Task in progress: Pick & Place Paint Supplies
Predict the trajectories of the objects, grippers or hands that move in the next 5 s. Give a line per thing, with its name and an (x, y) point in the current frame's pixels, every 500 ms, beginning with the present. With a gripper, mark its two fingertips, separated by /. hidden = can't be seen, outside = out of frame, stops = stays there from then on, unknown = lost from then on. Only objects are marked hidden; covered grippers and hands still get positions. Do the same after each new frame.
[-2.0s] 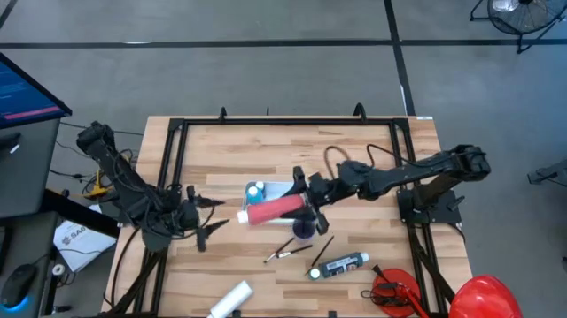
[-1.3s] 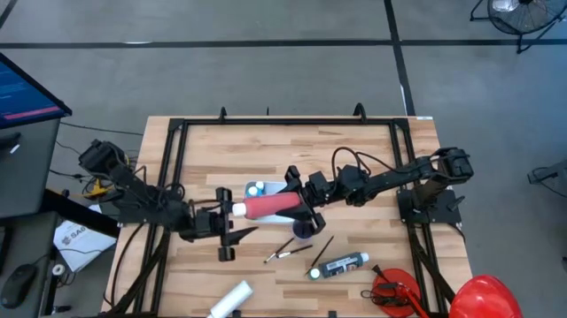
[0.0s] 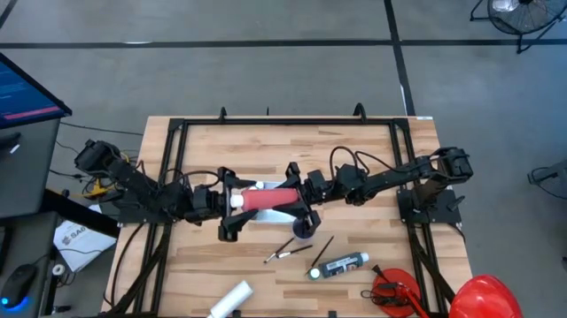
red paint bottle: (267, 198) (267, 197) (264, 200) (260, 206) (258, 209) (257, 205) (257, 201) (253, 200) stops
robot's left gripper: (256, 184)/(258, 211) (257, 185)/(258, 202) (263, 192)/(264, 207) (258, 200)/(258, 213) (259, 196)/(259, 209) (261, 190)/(261, 201) (261, 189)/(260, 206) (259, 185)/(259, 209) (258, 188)/(258, 211) (266, 192)/(266, 214) (266, 198)/(266, 209)
robot's right gripper: (272, 205)/(268, 192) (272, 204)/(268, 190) (265, 213)/(261, 197) (265, 224)/(262, 206) (267, 223)/(265, 206) (266, 220)/(265, 203) (259, 214)/(259, 202) (246, 217)/(245, 206) stops

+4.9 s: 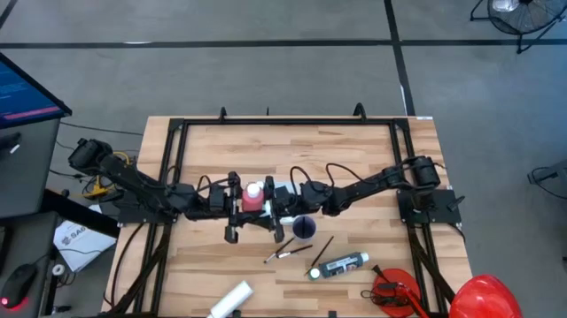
red paint bottle: (252, 200) (252, 201) (249, 212) (244, 213) (243, 211) (246, 212) (251, 214) (255, 216) stops
robot's left gripper: (266, 197)/(266, 209) (265, 198)/(266, 209) (260, 208)/(260, 220) (257, 209)/(256, 221) (256, 208)/(255, 219) (260, 209)/(259, 221) (266, 211)/(265, 222) (268, 217)/(267, 228) stops
robot's right gripper: (243, 219)/(242, 205) (264, 217)/(263, 202) (267, 223)/(265, 206) (257, 214)/(257, 198) (257, 224)/(256, 199) (248, 217)/(249, 191) (248, 217)/(249, 192) (248, 223)/(249, 198) (249, 219)/(250, 200) (250, 218)/(250, 206) (252, 217)/(253, 205)

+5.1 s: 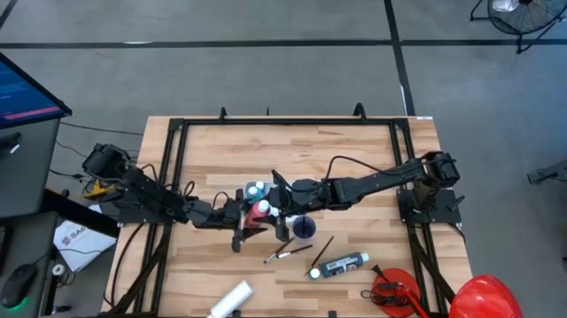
red paint bottle: (257, 216) (267, 208) (276, 188) (278, 184) (279, 184) (277, 186) (275, 187) stops
robot's left gripper: (268, 213)/(268, 229) (254, 210)/(254, 228) (240, 208)/(238, 225) stops
robot's right gripper: (252, 217)/(253, 205) (262, 211)/(263, 200) (269, 191)/(273, 180) (272, 184)/(277, 175) (273, 185)/(278, 176) (270, 188)/(274, 178) (268, 191)/(271, 181) (267, 189)/(270, 179) stops

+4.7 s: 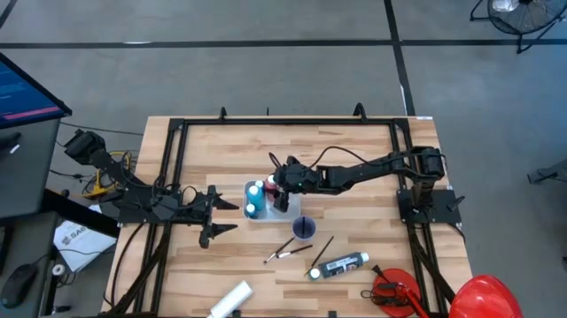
robot's right gripper: (266, 188)/(270, 176) (266, 189)/(271, 176) (267, 191)/(271, 178) (268, 191)/(272, 178) (270, 191)/(274, 178) (278, 192)/(282, 179) (275, 191)/(280, 178) (280, 193)/(283, 180) (278, 190)/(282, 177) (278, 189)/(281, 178) (275, 191)/(277, 180)

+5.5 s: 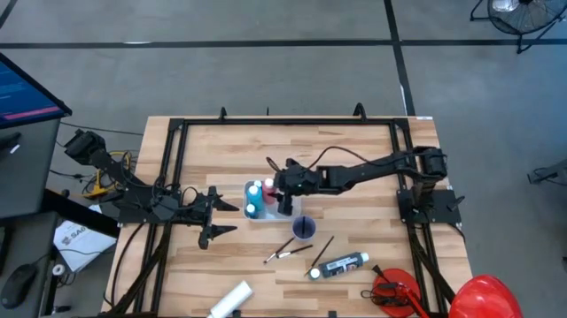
robot's left gripper: (240, 210)/(237, 227) (240, 211)/(237, 228) (240, 211)/(237, 228) (240, 211)/(237, 228) (240, 211)/(237, 228) (240, 211)/(237, 228) (240, 213)/(238, 230) (240, 204)/(238, 222) (244, 203)/(240, 221) (245, 198)/(237, 217) (245, 208)/(235, 225)
robot's right gripper: (270, 193)/(272, 182) (271, 192)/(274, 180) (271, 192)/(274, 180) (271, 194)/(275, 178) (275, 198)/(280, 178) (280, 197)/(284, 177) (274, 198)/(277, 176) (266, 198)/(271, 176) (271, 204)/(275, 181) (292, 239)/(292, 215) (340, 271)/(347, 249)

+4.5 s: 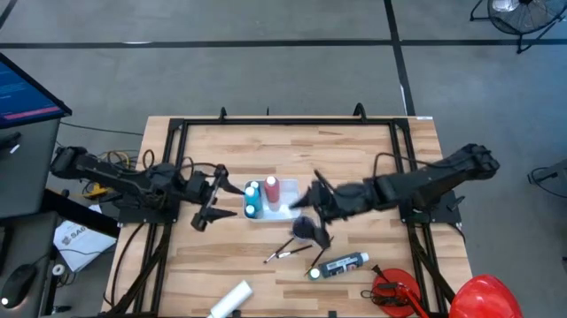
robot's left gripper: (245, 196)/(237, 215) (245, 207)/(235, 225) stops
robot's right gripper: (289, 234)/(290, 210) (338, 271)/(344, 250) (353, 274)/(363, 253) (380, 267)/(385, 244) (363, 265)/(359, 240) (349, 262)/(354, 241) (352, 272)/(359, 253) (355, 268)/(356, 247) (351, 265)/(355, 244) (346, 267)/(349, 246) (350, 266)/(352, 252)

